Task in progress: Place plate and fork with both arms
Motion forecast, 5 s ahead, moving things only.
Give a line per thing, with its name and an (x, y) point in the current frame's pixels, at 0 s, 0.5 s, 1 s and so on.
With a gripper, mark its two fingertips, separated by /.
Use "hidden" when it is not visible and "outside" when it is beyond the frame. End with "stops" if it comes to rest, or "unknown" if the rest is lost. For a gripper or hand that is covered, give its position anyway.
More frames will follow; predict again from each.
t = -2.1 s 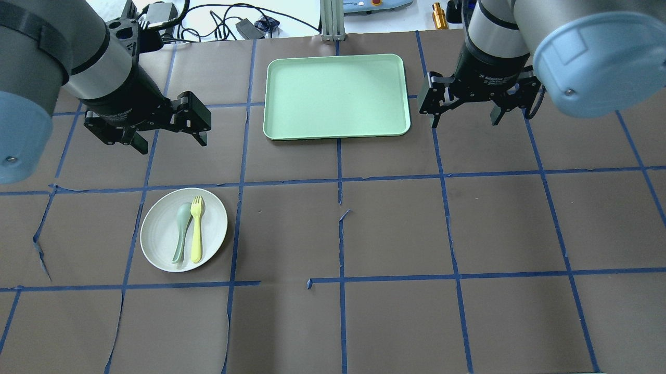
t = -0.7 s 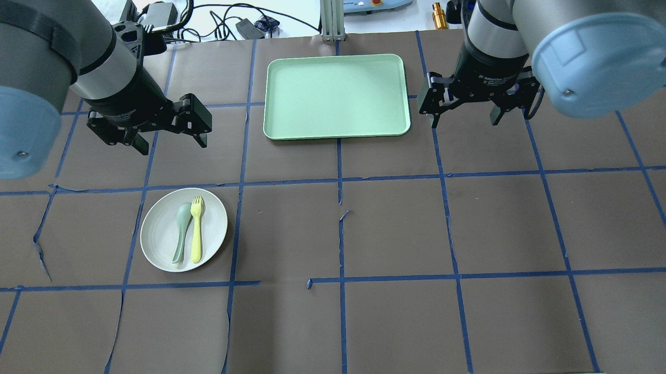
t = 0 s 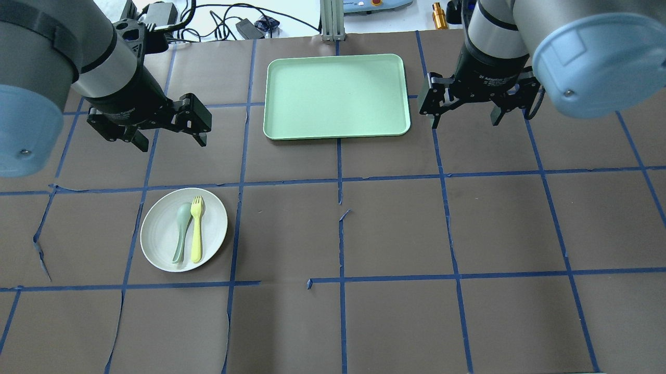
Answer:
white plate: (184, 230) (184, 230) (184, 230) (184, 230) (186, 217) (188, 204) (189, 191) (231, 149) (274, 105) (312, 74) (329, 82)
yellow fork: (197, 230) (197, 230) (197, 230) (197, 230) (198, 217) (199, 203) (201, 190) (243, 148) (285, 105) (324, 74) (341, 83)
pale green spoon: (181, 232) (181, 232) (181, 232) (181, 232) (183, 220) (185, 208) (186, 196) (230, 154) (274, 112) (313, 81) (331, 88)
robot's left gripper: (149, 147)/(203, 141) (143, 160)/(191, 157) (119, 200)/(157, 196) (123, 228)/(153, 222) (138, 232)/(156, 228) (147, 227)/(149, 227) (148, 198)/(149, 198) (174, 151)/(175, 151) (231, 105)/(233, 105) (275, 77)/(276, 77) (294, 87)/(295, 87)

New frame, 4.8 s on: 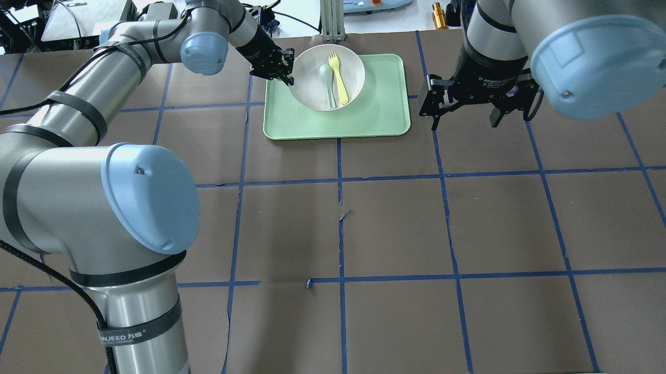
white plate: (327, 77) (332, 87) stops
robot's left gripper: (289, 82)/(290, 81) (297, 91)/(298, 90) (284, 91)/(301, 85) (222, 90)/(256, 81) (186, 99)/(231, 88) (174, 140)/(224, 131) (171, 147)/(222, 138) (171, 149)/(222, 140) stops
robot's right gripper: (436, 125)/(491, 123) (436, 125)/(491, 123) (436, 125)/(491, 122) (436, 125)/(491, 123) (436, 125)/(491, 122) (436, 121)/(491, 119) (417, 106)/(466, 102) (370, 87)/(407, 82) (352, 76)/(383, 66) (344, 77)/(371, 69) (340, 92)/(358, 87)

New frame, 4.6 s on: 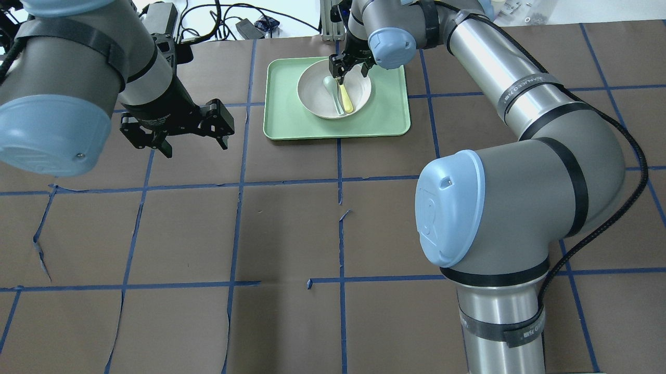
yellow fork: (343, 89) (343, 89) (343, 89) (343, 88) (343, 84) (346, 75) (375, 73) (385, 90) (377, 95) stops
robot's right gripper: (342, 80)/(367, 73) (340, 95)/(357, 90) (342, 98)/(356, 94) (344, 99)/(354, 96) (347, 97)/(350, 96) (350, 86)/(353, 86) (376, 86)/(379, 85) (386, 101)/(390, 101) (379, 92)/(401, 93) (407, 83)/(448, 84) (442, 102)/(494, 103)

